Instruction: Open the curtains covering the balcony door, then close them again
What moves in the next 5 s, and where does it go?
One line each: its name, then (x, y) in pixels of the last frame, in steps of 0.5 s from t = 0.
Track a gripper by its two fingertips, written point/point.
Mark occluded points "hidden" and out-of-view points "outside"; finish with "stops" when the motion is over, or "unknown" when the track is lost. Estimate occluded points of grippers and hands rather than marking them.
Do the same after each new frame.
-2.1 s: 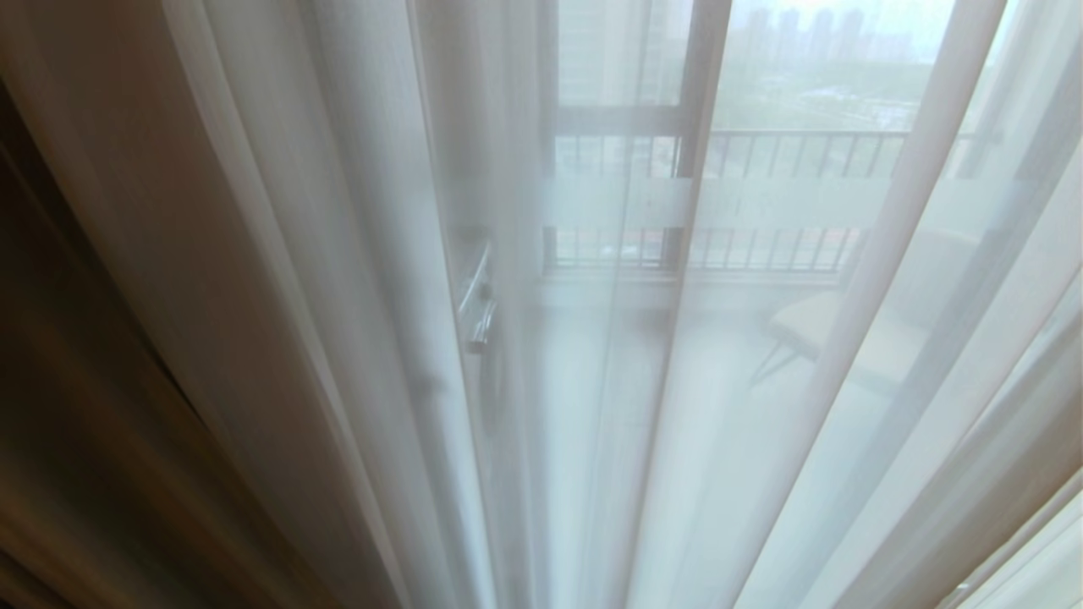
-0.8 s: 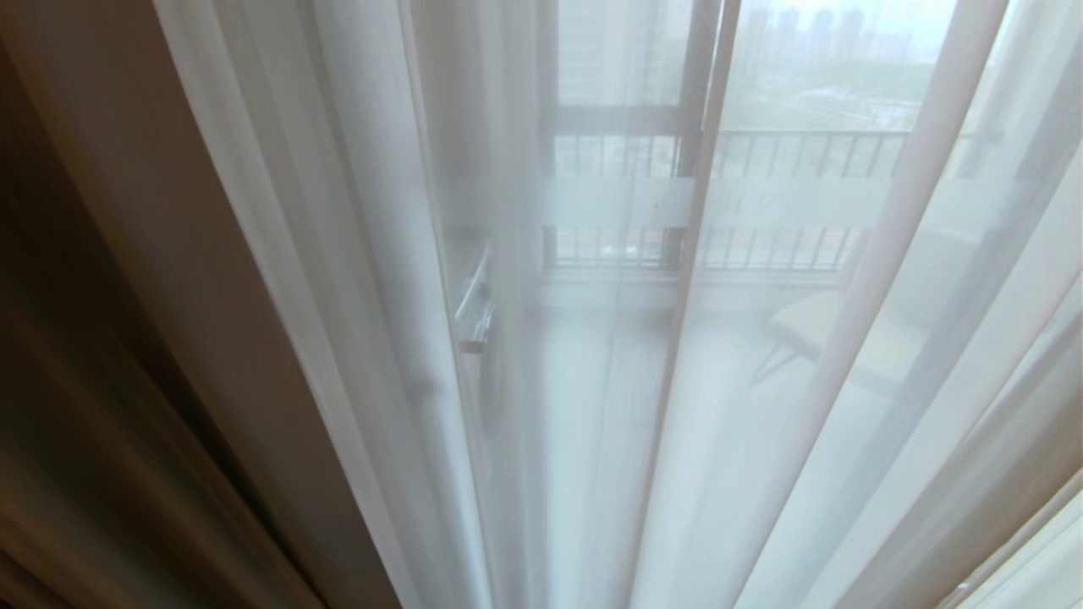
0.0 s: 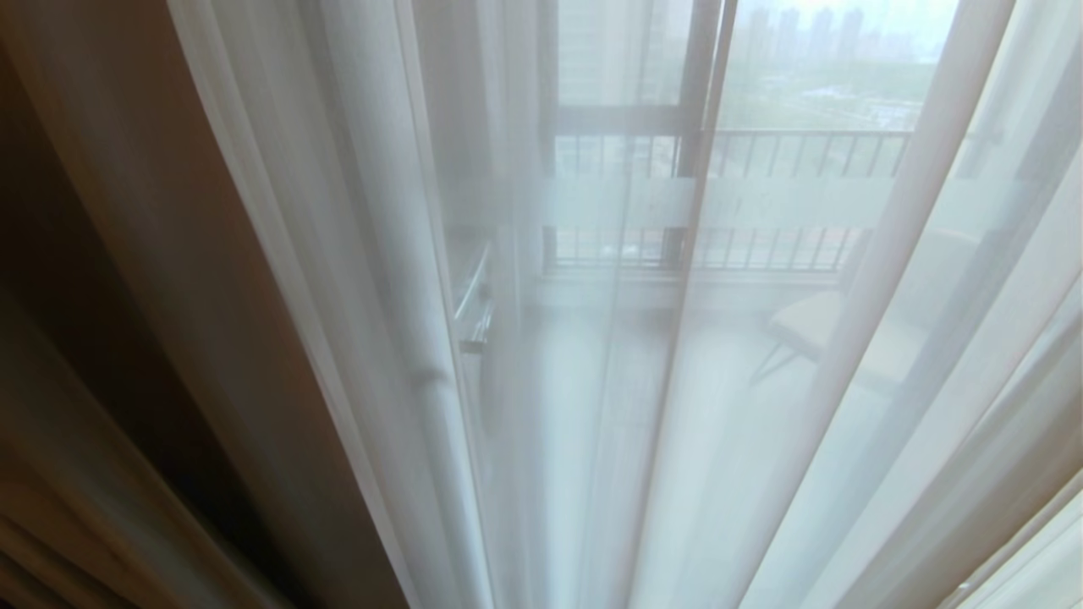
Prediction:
brown blackout curtain: (139, 362) (143, 358) (146, 354) (155, 350) (175, 344) (194, 338) (208, 333) (218, 329) (203, 333) (165, 344) (151, 348)
left gripper: outside outside outside outside outside (298, 3)/(284, 0) (317, 9)/(304, 2) (353, 18)/(341, 4) (298, 8)/(285, 1) (177, 19)/(165, 5) (166, 34)/(156, 15)

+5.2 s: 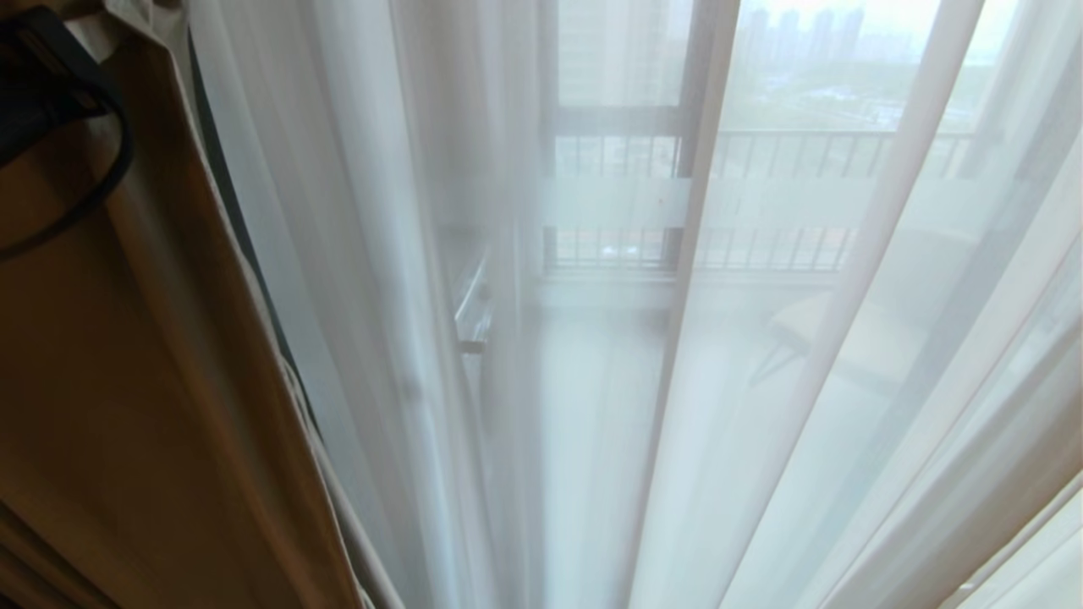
brown blackout curtain: (151, 347) (184, 331) (206, 321) (297, 305) (368, 297) (430, 292) (493, 288) (513, 292) (527, 298) (542, 302) (555, 304)
brown blackout curtain: (1005, 518) (1005, 518) (1005, 518) (1005, 518) (1012, 526) (1021, 538) (1031, 550) hidden hidden hidden hidden
left gripper: (179, 34)/(171, 14) (145, 22)/(128, 7) (107, 47)/(96, 30) outside outside outside (49, 506)/(39, 499) outside outside outside outside

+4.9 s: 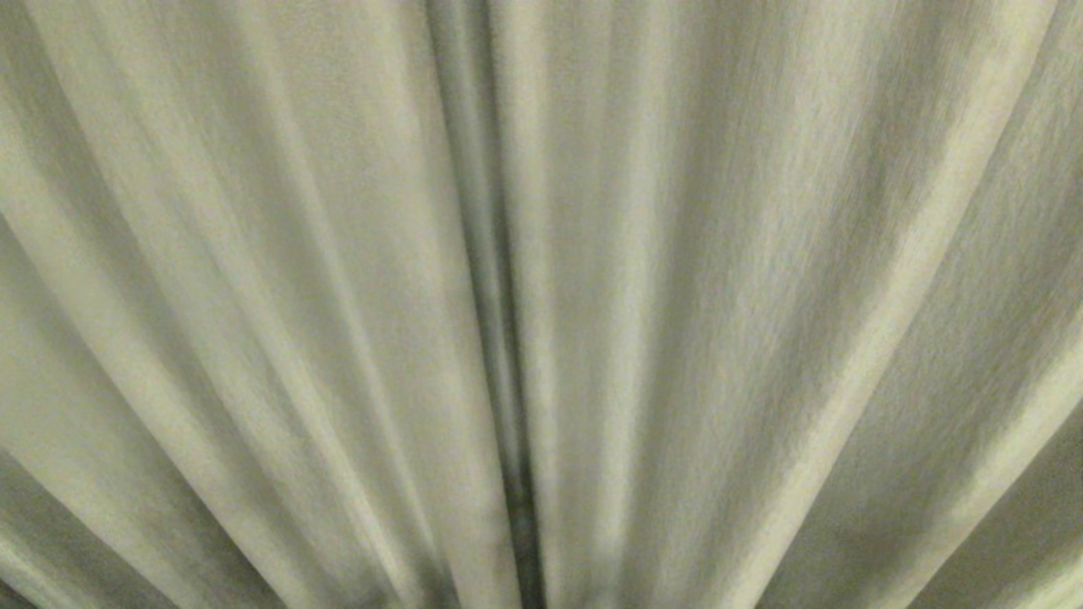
brown blackout curtain: (555, 304) (549, 304) (541, 304) (534, 304) (516, 299) (498, 293) (465, 289) (418, 285) (349, 291) (324, 296) (308, 299)
brown blackout curtain: hidden hidden hidden (1061, 583) (1036, 552) (1011, 506) (983, 439) (951, 354) (890, 325) (866, 316) (850, 311)

